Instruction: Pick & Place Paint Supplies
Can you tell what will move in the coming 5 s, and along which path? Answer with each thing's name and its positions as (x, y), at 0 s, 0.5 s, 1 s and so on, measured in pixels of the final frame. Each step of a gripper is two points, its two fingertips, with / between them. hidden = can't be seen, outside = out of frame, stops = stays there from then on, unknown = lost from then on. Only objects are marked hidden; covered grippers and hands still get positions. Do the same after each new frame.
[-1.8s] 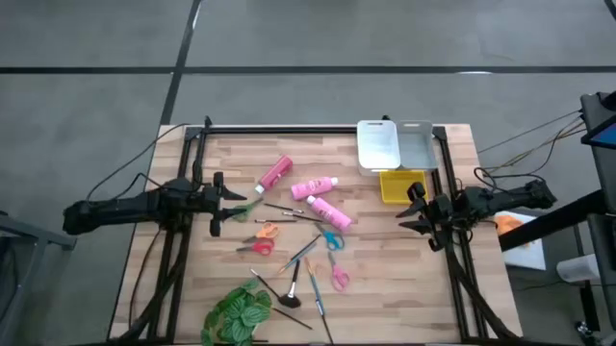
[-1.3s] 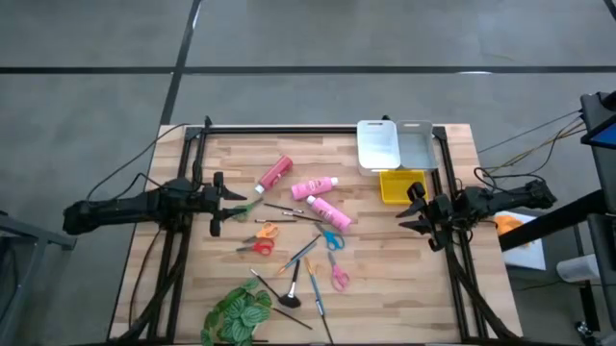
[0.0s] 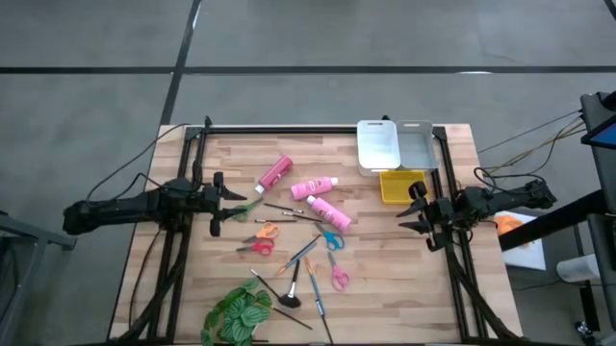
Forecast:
light pink paint bottle: (329, 213) (329, 213) (329, 213) (329, 213) (329, 213) (329, 213) (329, 213) (329, 211) (329, 208) (352, 172) (388, 140)
robot's right gripper: (398, 225)/(396, 218) (408, 216)/(405, 210) (407, 175)/(407, 169) (366, 181)/(368, 174) (331, 197)/(333, 191) (322, 213)/(329, 199) (320, 217)/(326, 204) (320, 215)/(325, 207) (319, 209)/(324, 201) (341, 171)/(347, 163) (380, 133)/(390, 127)

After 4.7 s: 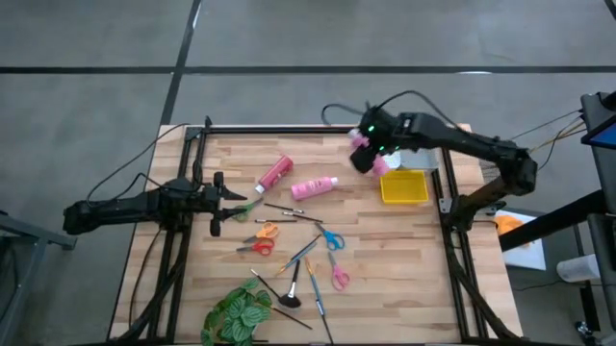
light pink paint bottle: (370, 153) (400, 131) (406, 139) (408, 146) (410, 150) (411, 151) (406, 151) (408, 151) (412, 151) (408, 151) (407, 151)
robot's right gripper: (360, 152)/(367, 145) (392, 127)/(402, 123) (399, 136)/(409, 135) (401, 142)/(411, 141) (397, 141)/(411, 140) (373, 119)/(384, 115) (334, 133)/(336, 120) (317, 173)/(315, 161) (314, 190)/(311, 179) stops

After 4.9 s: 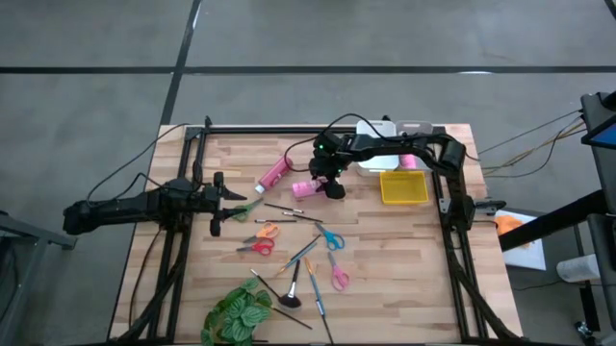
light pink paint bottle: (315, 187) (315, 187) (315, 169) (356, 144) (398, 119) (407, 133) (412, 142) (412, 146) (414, 148) stops
robot's right gripper: (315, 192)/(312, 181) (315, 191)/(313, 183) (317, 173)/(317, 165) (349, 133)/(354, 127) (392, 124)/(401, 121) (411, 138)/(420, 138) (410, 142)/(419, 142) (404, 144)/(415, 143) (402, 144)/(415, 143) (405, 141)/(419, 141) (379, 125)/(391, 123)

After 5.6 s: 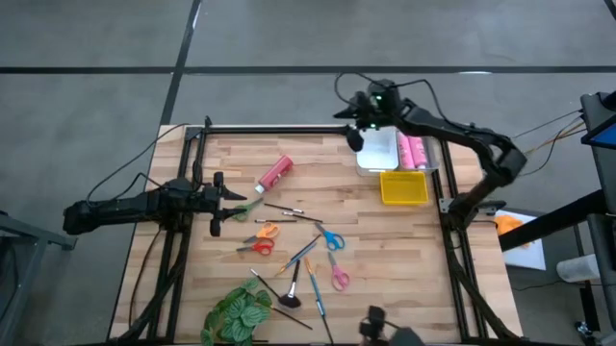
dark pink paint bottle: (274, 174) (274, 174) (274, 174) (274, 174) (274, 174) (275, 176) (279, 178) (277, 178) (276, 178) (283, 177) (292, 180)
robot's right gripper: (330, 130)/(332, 118) (313, 141)/(309, 128) (292, 161)/(286, 149) (282, 170)/(276, 159) (283, 172)/(277, 160) (287, 176)/(282, 165) (293, 174)/(289, 162) (287, 175)/(282, 163) (287, 179)/(282, 167) (298, 180)/(295, 168) (304, 177)/(301, 165)

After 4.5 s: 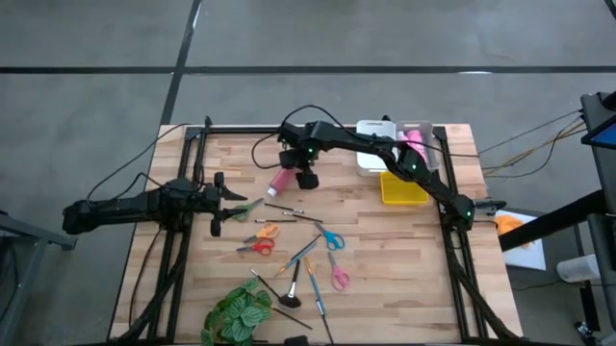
dark pink paint bottle: (283, 177) (292, 180) (292, 180) (292, 180) (304, 186) (322, 192) (326, 197) stops
robot's right gripper: (298, 180)/(295, 168) (304, 177)/(301, 165) (298, 182)/(291, 171) (297, 185)/(290, 174) (308, 190)/(304, 179) (326, 197)/(323, 186) (332, 202)/(330, 192) (330, 199)/(328, 189) (320, 186)/(317, 174) (325, 189)/(323, 176) (332, 201)/(328, 184)

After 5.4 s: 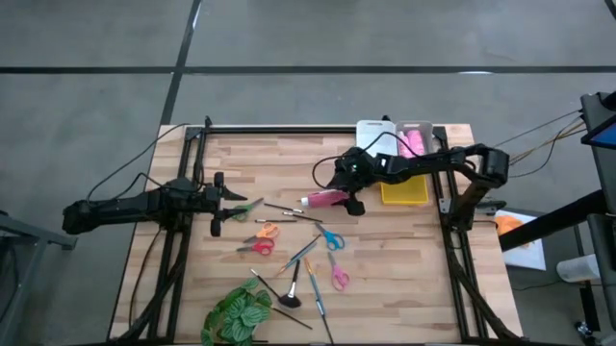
dark pink paint bottle: (326, 198) (326, 198) (326, 198) (326, 192) (357, 170) (395, 144) (411, 138) (413, 144) (414, 150) stops
robot's right gripper: (330, 205)/(326, 189) (329, 207)/(325, 191) (328, 203)/(326, 195) (328, 198)/(327, 190) (342, 159)/(346, 151) (399, 136)/(408, 133) (411, 137)/(419, 135) (406, 144)/(415, 142) (405, 143)/(418, 141) (399, 131)/(412, 128) (371, 135)/(377, 125)

